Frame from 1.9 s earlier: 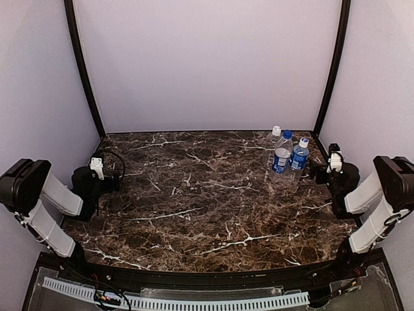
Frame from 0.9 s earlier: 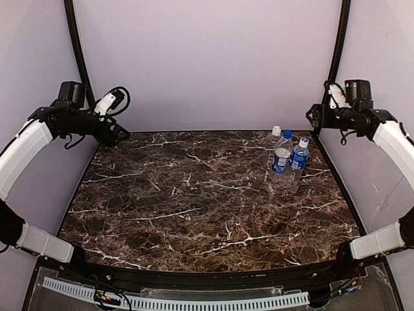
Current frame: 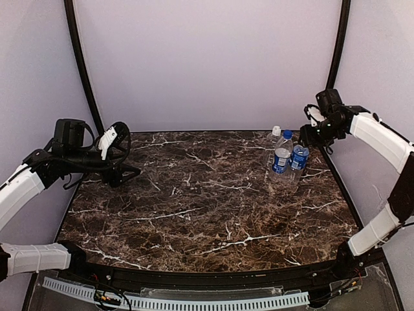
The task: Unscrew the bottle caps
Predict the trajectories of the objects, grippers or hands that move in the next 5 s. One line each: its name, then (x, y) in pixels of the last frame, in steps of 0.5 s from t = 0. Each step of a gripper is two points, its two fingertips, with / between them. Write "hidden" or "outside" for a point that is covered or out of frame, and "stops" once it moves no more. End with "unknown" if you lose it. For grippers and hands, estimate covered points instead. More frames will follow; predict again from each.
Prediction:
clear bottle with blue label: (298, 165) (299, 163) (288, 99) (190, 120) (139, 155) (135, 159) (131, 148) (130, 141) stops
white cap with blue top: (304, 142) (305, 140) (312, 85) (214, 97) (156, 125) (151, 128) (155, 128) (160, 133) stops
robot's left gripper: (129, 153)/(139, 171) (130, 153)/(140, 172) (129, 150)/(138, 170) (120, 131)/(130, 157) (133, 152)/(136, 178) (136, 158)/(138, 174) (130, 143)/(136, 160) (127, 131)/(133, 148) stops
robot's right gripper: (299, 142)/(312, 142) (302, 142)/(307, 141) (333, 94)/(340, 95) (194, 85)/(200, 82) (149, 132)/(153, 127) (146, 130)/(151, 125) (162, 117)/(182, 114) (157, 128)/(169, 129) (157, 128)/(166, 129) (159, 130)/(168, 131) (159, 137)/(167, 138)

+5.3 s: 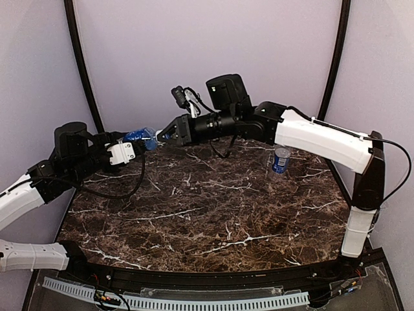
clear bottle with blue label: (129, 143) (131, 159) (134, 176) (132, 153) (131, 145) (130, 147) (131, 176) (132, 191) (134, 178) (135, 167) (135, 169)
white cap with blue top: (162, 136) (164, 153) (166, 170) (162, 140) (160, 131) (160, 133) (161, 166) (163, 184) (164, 168) (165, 154) (165, 157)
robot's left gripper: (128, 134)/(133, 149) (134, 186)/(133, 202) (138, 186)/(138, 202) (129, 141)/(135, 155) (126, 136)/(133, 149) (127, 139)/(133, 152) (135, 166)/(138, 181) (140, 194)/(139, 209) (138, 165)/(141, 179) (136, 161)/(140, 173) (136, 163)/(140, 175)
robot's right gripper: (159, 139)/(164, 139) (162, 190)/(162, 181) (164, 202)/(161, 161) (167, 117)/(189, 106) (153, 132)/(169, 132) (157, 132)/(162, 133) (160, 165)/(163, 158) (161, 204)/(157, 169) (167, 144)/(184, 127) (159, 154)/(172, 150) (161, 158)/(166, 155)

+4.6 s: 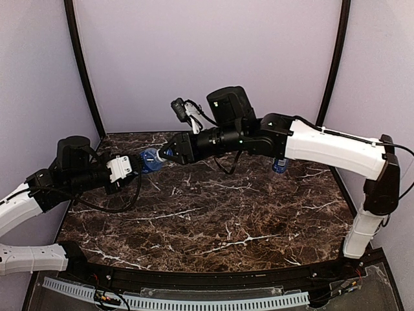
clear bottle with blue label: (135, 167) (135, 174) (133, 202) (138, 189) (137, 168) (136, 182) (136, 198) (138, 208) (140, 208) (138, 203) (142, 176)
white cap with blue top: (164, 154) (165, 164) (165, 197) (166, 178) (164, 152) (165, 172) (166, 193) (168, 207) (171, 207) (169, 197) (170, 162)
robot's left gripper: (136, 161)/(140, 173) (139, 173)/(141, 185) (140, 202)/(139, 213) (140, 187)/(141, 198) (137, 164)/(141, 174) (137, 163)/(140, 174) (140, 186)/(141, 197) (142, 209)/(141, 219) (143, 208)/(141, 218) (143, 204)/(141, 213) (143, 178)/(145, 186)
robot's right gripper: (160, 154)/(169, 152) (163, 169)/(166, 164) (166, 205)/(163, 192) (166, 195)/(168, 151) (164, 142)/(184, 141) (157, 152)/(167, 151) (163, 184)/(166, 176) (172, 211)/(167, 201) (173, 211)/(168, 202) (175, 210)/(164, 181) (176, 142)/(186, 120)

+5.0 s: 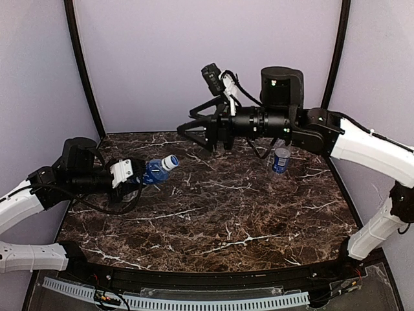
clear bottle with blue label: (142, 176) (142, 174) (141, 173) (142, 183) (141, 197) (139, 179) (133, 164) (134, 166) (136, 168) (136, 167) (150, 167)
white cap with blue top: (170, 163) (169, 160) (169, 157) (171, 171) (179, 188) (207, 173) hidden (228, 229) stops
robot's left gripper: (143, 177)/(145, 185) (141, 169)/(144, 178) (142, 169)/(144, 178) (144, 178)/(145, 187) (144, 199)/(144, 208) (139, 181)/(141, 189) (132, 163)/(136, 169) (135, 168)/(138, 174) (140, 172)/(141, 178) (140, 170)/(142, 177) (134, 162)/(141, 189)
robot's right gripper: (177, 133)/(189, 116) (163, 155)/(180, 151) (166, 156)/(173, 154) (170, 170)/(173, 164) (181, 196)/(177, 185) (204, 171)/(205, 162) (226, 228)/(230, 223) (214, 235)/(232, 215) (159, 153)/(169, 125) (140, 142)/(144, 136) (147, 142)/(150, 137)

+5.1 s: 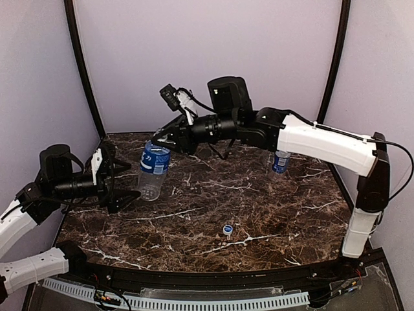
clear bottle with blue label: (153, 167) (214, 146) (217, 152) stops
clear Pepsi bottle: (281, 158) (281, 158) (281, 158) (281, 158) (281, 158) (281, 158) (281, 157) (210, 165) (154, 169) (134, 171) (133, 170)
blue bottle cap: hidden hidden hidden (287, 134) (287, 134) (287, 134) (287, 133) (227, 131) (177, 133) (157, 138) (157, 137)
robot's left gripper: (130, 166)/(139, 193) (101, 180)/(119, 188) (94, 175)/(112, 181) (91, 173)/(110, 179) (90, 172)/(109, 178) (92, 173)/(110, 180) (92, 173)/(110, 180) (99, 166)/(113, 176) (123, 174)/(124, 202) (136, 170)/(138, 189) (135, 171)/(137, 182)
robot's right gripper: (154, 140)/(158, 135) (208, 130)/(214, 126) (209, 138)/(218, 133) (208, 130)/(229, 118) (277, 124)/(302, 119) (282, 134)/(296, 132) (284, 135)/(289, 134) (238, 126)/(243, 124) (156, 141)/(160, 138) (147, 141)/(151, 139) (149, 139)/(163, 135)

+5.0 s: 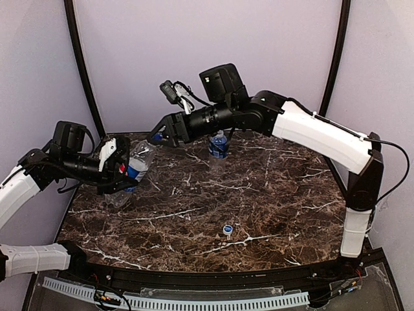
clear Pepsi bottle: (133, 170) (125, 161) (125, 163) (124, 184) (126, 183) (129, 155) (128, 149) (127, 148) (132, 187) (133, 187) (133, 173)
blue bottle cap: (157, 137) (152, 140) (153, 144) hidden (159, 170) (160, 138) (159, 129) (160, 128) (165, 178) (166, 176) (166, 158)
robot's left gripper: (135, 171)/(137, 182) (128, 160)/(132, 172) (128, 162)/(132, 174) (135, 193)/(132, 205) (135, 187)/(134, 198) (132, 155)/(136, 164) (129, 143)/(133, 151) (130, 143)/(134, 152) (143, 185)/(143, 196) (143, 195)/(142, 204) (142, 171)/(144, 179)
robot's right gripper: (149, 139)/(163, 135) (150, 136)/(158, 137) (150, 142)/(154, 142) (157, 188)/(154, 176) (167, 195)/(154, 156) (159, 102)/(181, 90) (155, 132)/(169, 133) (156, 130)/(162, 130) (165, 183)/(164, 172) (170, 203)/(157, 177) (164, 183)/(170, 137)

